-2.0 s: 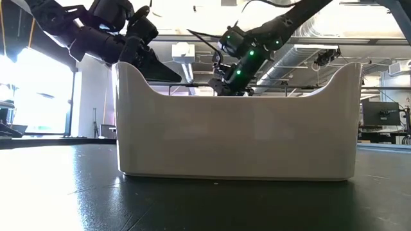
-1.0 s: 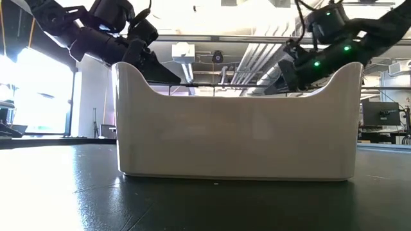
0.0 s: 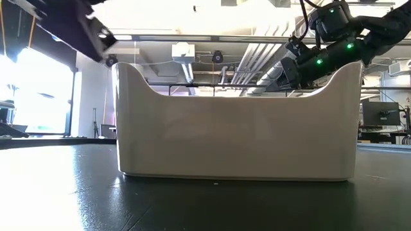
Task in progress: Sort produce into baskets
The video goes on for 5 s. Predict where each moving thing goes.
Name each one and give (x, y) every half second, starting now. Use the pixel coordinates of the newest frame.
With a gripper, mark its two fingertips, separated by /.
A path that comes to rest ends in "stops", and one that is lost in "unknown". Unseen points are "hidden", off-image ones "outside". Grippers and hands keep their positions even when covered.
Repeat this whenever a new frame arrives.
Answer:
yellow lemon: hidden hidden hidden hidden hidden hidden (15, 136) (79, 117) (143, 99) (186, 87) hidden
left gripper: (99, 60)/(104, 56) (18, 60)/(72, 65) outside outside outside outside (9, 131)/(36, 126) (76, 113)/(90, 110) (142, 96)/(145, 95) (189, 92)/(183, 92) (194, 116)/(188, 114)

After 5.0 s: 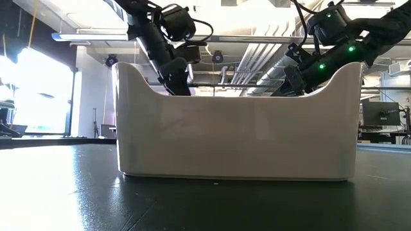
left gripper: (195, 117)/(188, 116) (193, 117)/(186, 114) (193, 86)/(188, 86) (183, 66)/(180, 68) (156, 62)/(153, 64) (137, 61)/(135, 63) (129, 61)/(127, 62) (119, 55)/(117, 57) (116, 64)/(114, 66) (117, 73)/(115, 74) (117, 76)/(115, 78)
right gripper: (269, 97)/(272, 98) (270, 98)/(272, 98) (267, 96)/(270, 96) (266, 91)/(269, 92) (267, 83)/(270, 84) (279, 77)/(282, 78) (301, 73)/(303, 75) (310, 68)/(313, 69) (312, 67)/(315, 68) (313, 68)/(314, 68) (316, 70)/(313, 68)

